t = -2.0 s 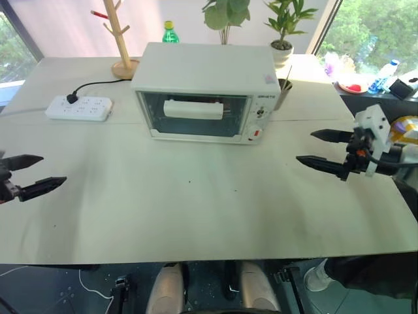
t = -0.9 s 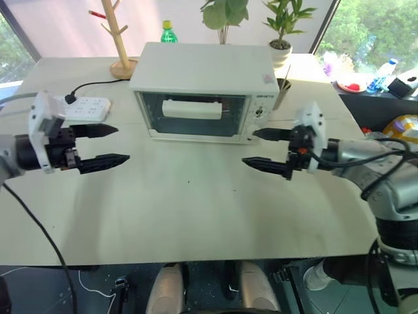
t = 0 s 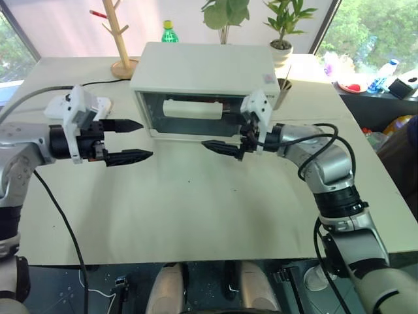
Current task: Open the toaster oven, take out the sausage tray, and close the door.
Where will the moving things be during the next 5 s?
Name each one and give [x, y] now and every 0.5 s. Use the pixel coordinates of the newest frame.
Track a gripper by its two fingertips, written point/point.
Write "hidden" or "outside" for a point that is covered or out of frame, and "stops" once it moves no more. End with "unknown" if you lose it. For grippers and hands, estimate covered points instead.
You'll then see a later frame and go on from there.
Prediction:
glass toaster oven door: [194, 116] [192, 122] [190, 135] [190, 137] [191, 145] [193, 159] [192, 164] stops
left gripper: [144, 126]/[153, 153] [151, 113]/[160, 136] [165, 99]/[168, 107] [172, 114]/[170, 122] [172, 130]/[172, 137] [169, 148]/[171, 155] [154, 142]/[161, 153] [133, 126]/[148, 141] [133, 127]/[149, 144] [133, 128]/[150, 146] [135, 124]/[152, 142]
right gripper: [221, 116]/[201, 143] [221, 130]/[197, 154] [209, 145]/[198, 175] [209, 149]/[199, 177] [270, 166]/[261, 196] [277, 141]/[262, 167] [248, 125]/[232, 151] [202, 117]/[192, 143] [186, 110]/[183, 131] [177, 106]/[178, 123] [178, 113]/[178, 117]

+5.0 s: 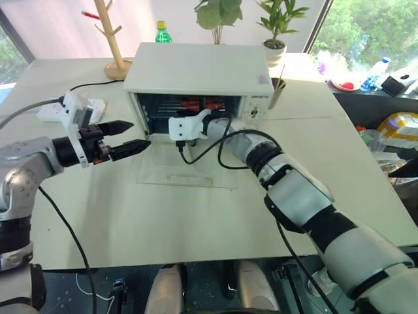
ridged metal tray: [193, 105] [191, 105] [190, 111] [190, 109] [190, 109] [191, 109] [195, 118] [199, 131] [205, 151] [203, 162] [203, 167]
red sausage: [200, 103] [197, 103] [198, 110] [197, 109] [197, 108] [198, 108] [204, 120] [208, 133] [214, 151] [213, 160] [213, 164]
red sausage: [205, 107] [203, 107] [204, 114] [204, 114] [204, 113] [204, 113] [211, 127] [215, 139] [224, 156] [223, 164] [224, 167]
left gripper: [135, 124]/[152, 142] [146, 108]/[160, 125] [147, 107]/[161, 126] [146, 107]/[162, 126] [145, 106]/[161, 126] [148, 106]/[163, 125] [154, 105]/[165, 123] [156, 108]/[166, 124] [136, 120]/[144, 131] [146, 162]/[147, 165] [175, 167]/[171, 172]
right gripper: [178, 113]/[178, 117] [176, 113]/[176, 118] [173, 120]/[174, 124] [167, 105]/[168, 127] [166, 118]/[167, 122] [169, 118]/[170, 122] [173, 133]/[174, 138] [176, 149]/[179, 155] [187, 172]/[191, 178] [189, 185]/[194, 191] [191, 190]/[196, 196]

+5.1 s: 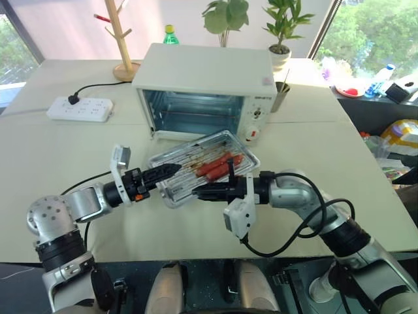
glass toaster oven door: [193, 162] [193, 162] [193, 162] [193, 162] [193, 162] [192, 158] [192, 129] [194, 121] [195, 114] stops
ridged metal tray: [203, 168] [210, 165] [210, 170] [173, 188] [124, 199] [68, 193] [65, 188] [113, 187] [162, 184] [180, 187] [198, 190]
red sausage: [214, 164] [226, 169] [227, 173] [192, 186] [149, 190] [98, 182] [95, 178] [140, 182] [184, 184] [197, 191] [210, 198]
red sausage: [225, 168] [235, 174] [236, 178] [203, 188] [162, 187] [109, 175] [106, 172] [151, 178] [196, 184] [210, 193] [224, 203]
left gripper: [182, 166]/[176, 171] [185, 167]/[181, 172] [185, 173]/[183, 178] [153, 194]/[151, 199] [108, 213]/[108, 219] [55, 217]/[57, 222] [52, 209]/[54, 215] [96, 200]/[96, 206] [141, 188]/[138, 194] [159, 183]/[156, 189] [176, 179]/[173, 183]
right gripper: [191, 191]/[197, 197] [197, 193]/[202, 199] [197, 181]/[204, 205] [238, 160]/[234, 186] [257, 167]/[251, 186] [245, 158]/[238, 174] [244, 136]/[233, 151] [259, 147]/[249, 162] [278, 160]/[267, 177] [282, 168]/[271, 185] [287, 176]/[275, 193]

